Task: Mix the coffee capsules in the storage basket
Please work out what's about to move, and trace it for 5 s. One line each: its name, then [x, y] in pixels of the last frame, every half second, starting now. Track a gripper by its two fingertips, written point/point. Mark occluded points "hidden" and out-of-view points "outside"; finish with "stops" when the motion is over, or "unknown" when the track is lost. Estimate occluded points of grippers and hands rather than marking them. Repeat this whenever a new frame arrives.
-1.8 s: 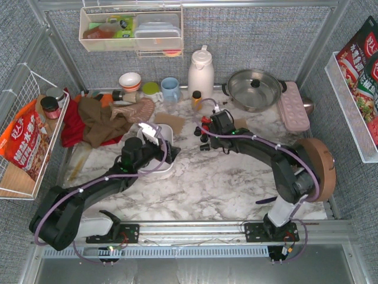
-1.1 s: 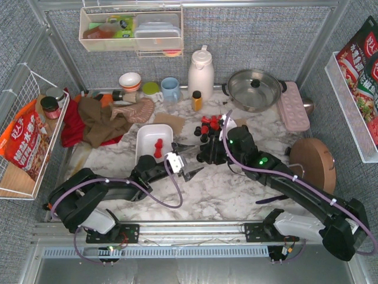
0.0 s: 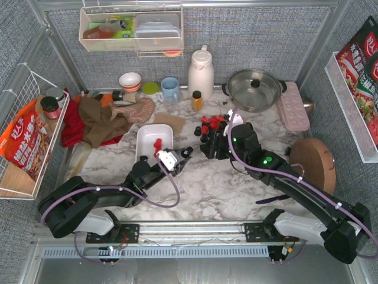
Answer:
black coffee capsule: [187, 153] [161, 133] [163, 135] stops
black coffee capsule: [205, 147] hidden hidden hidden [196, 151] [193, 155] [189, 157] [186, 156] [172, 145] [164, 140] [166, 144]
robot's left gripper: [185, 149]/[191, 157] [153, 133]/[162, 134] [149, 138]/[162, 137] [154, 140]/[167, 144] [170, 150]/[181, 165] [187, 147]/[195, 166] [192, 150]/[198, 163] [191, 152]/[195, 161] [169, 135]/[175, 139] [155, 134]/[166, 137] [158, 135]/[171, 141]
robot's right gripper: [201, 147]/[211, 146] [197, 144]/[212, 140] [196, 149]/[209, 145] [200, 148]/[208, 145] [198, 144]/[207, 142] [191, 156]/[198, 154] [187, 157]/[193, 155] [185, 155]/[195, 153] [208, 142]/[221, 139] [217, 144]/[231, 143] [216, 144]/[227, 144]

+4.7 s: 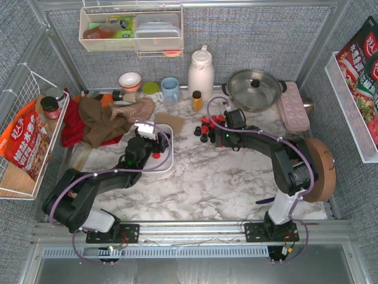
red coffee capsule: [222, 142] hidden [203, 150] [195, 153] [189, 156] [187, 156] hidden hidden hidden hidden [168, 160]
robot's left gripper: [152, 133]/[166, 136] [162, 138]/[175, 146] [173, 145]/[184, 161] [188, 147]/[196, 167] [191, 149]/[198, 163] [186, 154]/[191, 162] [161, 136]/[168, 139] [153, 135]/[163, 136] [151, 132]/[166, 135] [158, 136]/[171, 142] [160, 137]/[174, 145]
robot's right gripper: [216, 144]/[230, 144] [217, 144]/[226, 144] [211, 144]/[219, 143] [193, 156]/[201, 153] [187, 159]/[194, 156] [188, 156]/[200, 153] [204, 138]/[218, 137] [198, 134]/[207, 132] [201, 137]/[208, 136] stops

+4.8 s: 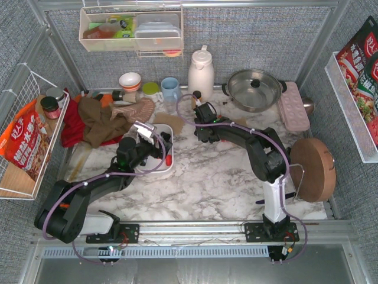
black coffee capsule: [204, 138] hidden [198, 151] [197, 153] [193, 153] [187, 150] [172, 136] hidden hidden hidden hidden
robot's left gripper: [159, 136]/[173, 144] [165, 139]/[178, 149] [184, 143]/[194, 161] [195, 146]/[201, 164] [196, 148]/[201, 160] [189, 149]/[193, 157] [166, 131]/[173, 133] [158, 138]/[170, 138] [158, 135]/[175, 135] [164, 138]/[180, 140] [172, 141]/[187, 151]
robot's right gripper: [201, 136]/[207, 134] [203, 135]/[208, 134] [198, 146]/[203, 145] [196, 149]/[200, 148] [194, 151]/[198, 150] [193, 146]/[202, 144] [204, 136]/[212, 135] [207, 138]/[216, 136] [210, 139]/[220, 138] [213, 141]/[219, 140] [209, 137]/[215, 136]

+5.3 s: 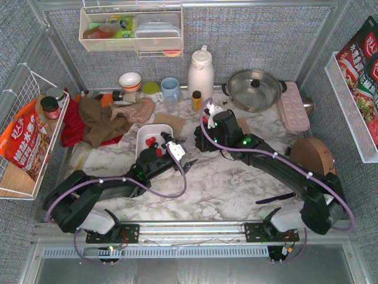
black coffee capsule: [198, 143] [195, 146] [194, 146] hidden hidden [158, 129] [158, 140] [158, 140] hidden hidden [158, 140]
red coffee capsule: hidden hidden hidden hidden hidden hidden hidden [203, 135] hidden [206, 138] [202, 145]
robot's left gripper: [186, 142]/[198, 159] [191, 137]/[203, 157] [195, 142]/[202, 154] [191, 145]/[198, 155] [163, 131]/[172, 134] [154, 130]/[169, 130] [148, 130]/[165, 129] [149, 131]/[167, 129] [152, 135]/[169, 134] [176, 138]/[190, 151] [194, 141]/[205, 161]
robot's right gripper: [197, 143]/[204, 142] [193, 147]/[199, 146] [191, 151]/[198, 149] [191, 147]/[201, 145] [202, 135]/[212, 133] [204, 136]/[211, 134] [201, 135]/[208, 134] [200, 133]/[207, 132] [204, 135]/[209, 135] [203, 141]/[208, 140] [200, 150]/[204, 149]

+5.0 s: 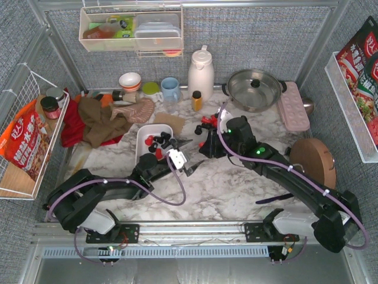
red coffee capsule: [202, 145] [200, 147] [196, 148] [190, 149] hidden hidden hidden hidden hidden [157, 143] [157, 143]
robot's left gripper: [193, 141]/[204, 160] [200, 144]/[208, 160] [198, 147]/[205, 158] [178, 139]/[187, 146] [152, 135]/[163, 135] [148, 139]/[164, 137] [147, 135]/[165, 135] [153, 134]/[170, 137] [171, 139]/[185, 151] [189, 143]/[199, 162] [191, 144]/[200, 161]
robot's right gripper: [200, 150]/[205, 148] [197, 154]/[202, 153] [197, 153]/[205, 151] [209, 144]/[220, 142] [218, 137]/[232, 136] [219, 138]/[233, 136] [222, 139]/[233, 138] [224, 137]/[232, 136] [219, 135]/[228, 135] [197, 146]/[205, 145] [186, 152]/[193, 151]

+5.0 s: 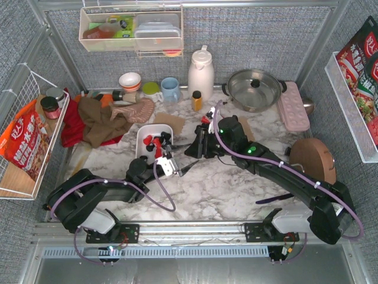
red coffee capsule: hidden hidden hidden [179, 150] [166, 139] [166, 148] [166, 151] [166, 151] [166, 151] hidden hidden
black coffee capsule: [198, 130] [198, 130] [198, 130] [198, 130] [198, 130] [198, 130] [198, 130] [199, 131] [202, 134] [204, 141] [206, 149]
robot's left gripper: [191, 145]/[199, 161] [191, 149]/[195, 158] [190, 151]/[194, 158] [179, 147]/[184, 153] [158, 135]/[164, 137] [143, 126]/[163, 129] [140, 129]/[160, 133] [145, 131]/[164, 135] [152, 132]/[170, 138] [177, 136]/[189, 151] [196, 138]/[205, 159]
robot's right gripper: [186, 152]/[192, 151] [183, 153]/[190, 152] [183, 154]/[193, 152] [188, 144]/[201, 141] [205, 139]/[220, 137] [196, 129]/[208, 128] [193, 127]/[203, 126] [195, 129]/[202, 129] [200, 130]/[206, 129] [202, 139]/[208, 138] [203, 151]/[209, 149]

